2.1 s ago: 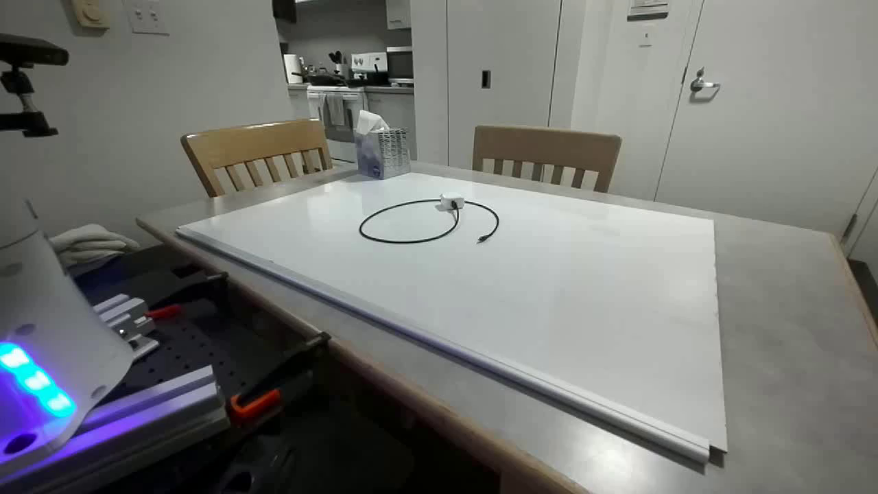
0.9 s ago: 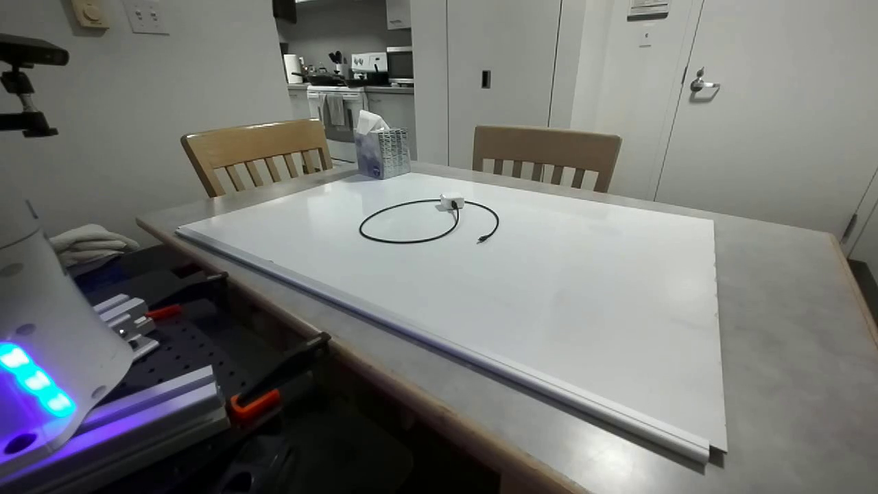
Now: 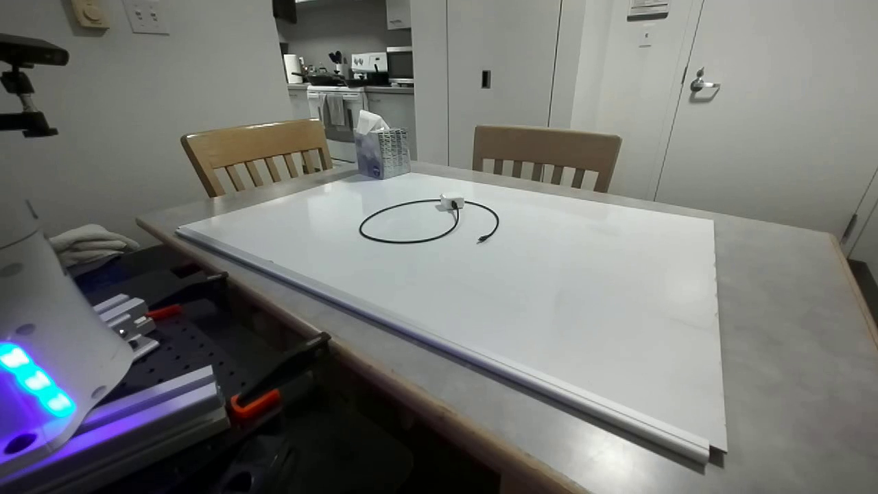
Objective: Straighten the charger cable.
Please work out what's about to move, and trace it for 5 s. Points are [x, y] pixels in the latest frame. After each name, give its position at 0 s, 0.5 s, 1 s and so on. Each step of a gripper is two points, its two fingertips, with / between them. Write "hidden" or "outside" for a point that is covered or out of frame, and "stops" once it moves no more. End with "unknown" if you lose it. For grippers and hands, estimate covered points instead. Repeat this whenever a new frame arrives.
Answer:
gripper: outside/[292, 18] outside/[312, 17] [484, 6]/[400, 37] [548, 37]/[476, 66] [530, 73]/[470, 90] [500, 101]/[445, 110] [496, 127]/[444, 133] [494, 129]/[442, 134] [491, 156]/[443, 157] [489, 166]/[442, 165] [472, 192]/[422, 183]

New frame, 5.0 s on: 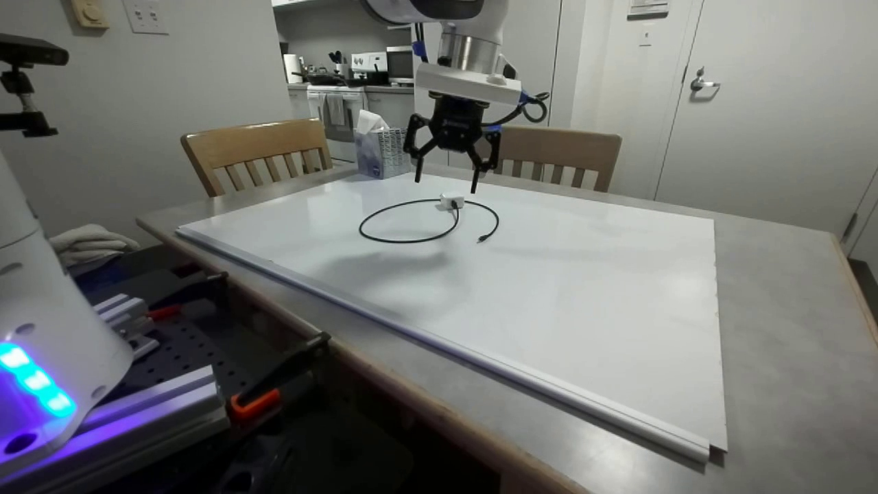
gripper: [472, 192]/[422, 183] [474, 199]/[424, 191] [481, 202]/[429, 198] [497, 207]/[446, 209] [499, 214]/[453, 214] [492, 225]/[446, 222] [502, 223]/[456, 221] [490, 239]/[443, 233] [508, 236]/[460, 234] [512, 243]/[465, 239] [499, 241]/[470, 238]

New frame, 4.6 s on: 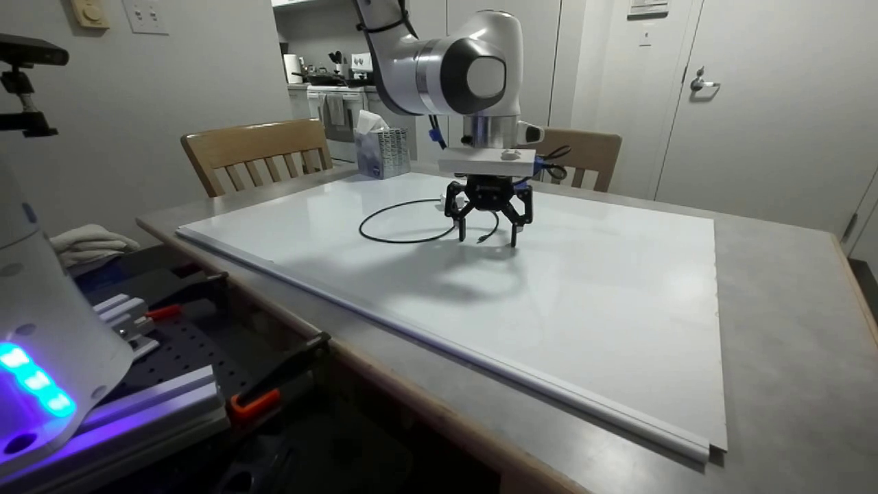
black charger cable: [424, 221] [424, 221] [424, 220] [424, 219] [423, 216] [423, 213] [423, 208] [420, 204] [416, 202] [412, 200] [405, 200]
gripper: [511, 243]/[465, 239] [496, 240]/[472, 238] [489, 237]/[484, 237] [517, 223]/[513, 223] [513, 196]/[509, 197] [517, 188]/[514, 189] [515, 153]/[512, 155] [509, 150]/[507, 152] [486, 132]/[485, 134] [483, 132]/[482, 134] [448, 121]/[448, 123]

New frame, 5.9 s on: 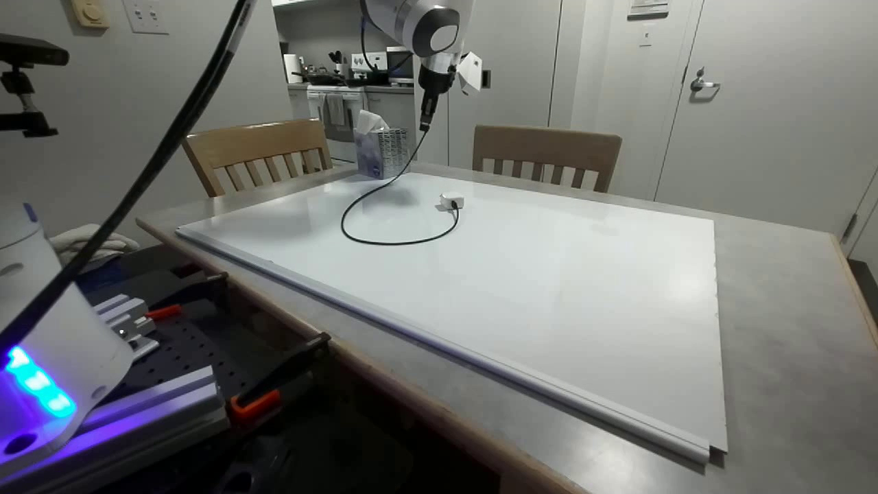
black charger cable: [394, 200] [380, 205] [364, 210] [359, 211] [354, 213] [352, 218] stops
gripper: [424, 128]/[424, 130] [398, 138]/[398, 139] [375, 141]/[376, 143] [368, 143]/[368, 144] [359, 141]/[361, 143] [353, 147]/[358, 150] [354, 136]/[371, 148] [381, 136]/[394, 146] [383, 139]/[388, 144] [390, 148]/[382, 144] [401, 157]/[382, 146]

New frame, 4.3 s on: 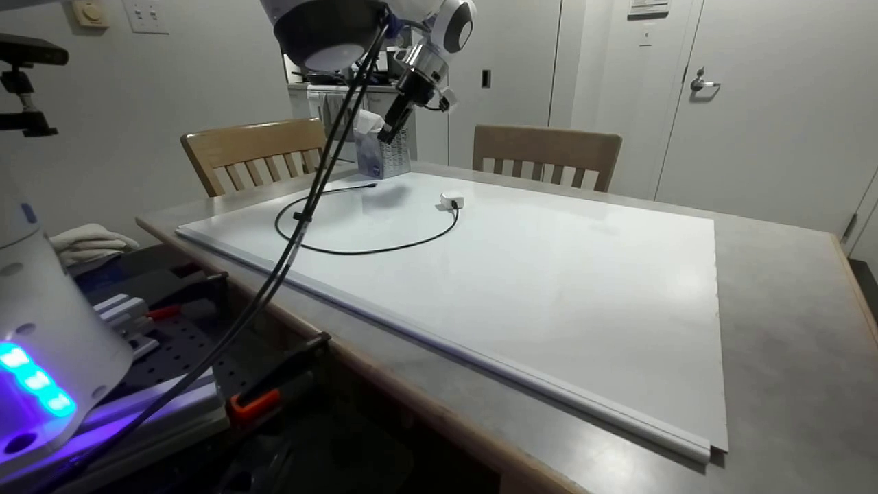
gripper: [386, 144]/[382, 143] [400, 155]/[383, 146] [401, 161]/[381, 148] [405, 178]/[378, 159] [412, 187]/[380, 169] [414, 191]/[381, 172] [423, 198]/[388, 184] [436, 202]/[401, 191] [451, 190]/[416, 184] [458, 200]/[421, 197] [464, 206]/[427, 205]

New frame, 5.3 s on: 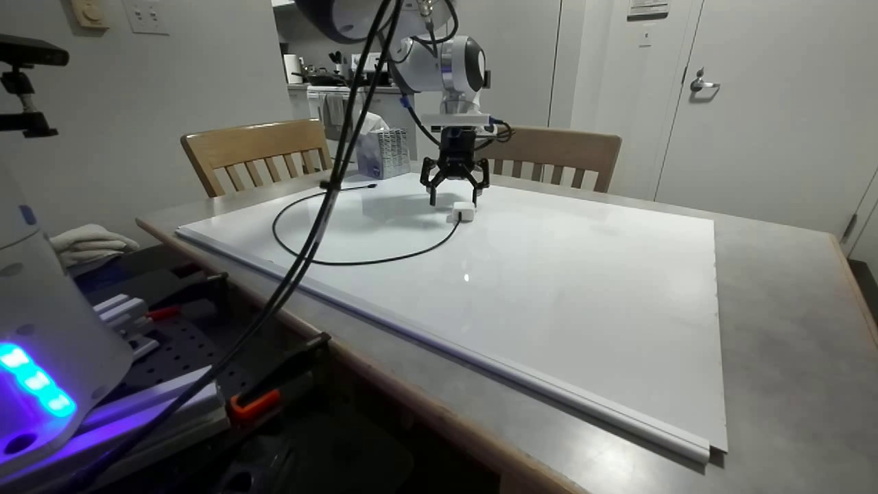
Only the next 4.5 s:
gripper: [472, 207]/[434, 205] [480, 207]/[442, 206] [484, 211]/[446, 211] [488, 210]/[450, 210] [481, 215]/[444, 212] [477, 218]/[440, 213] [480, 220]/[442, 215] [492, 214]/[452, 214] stops

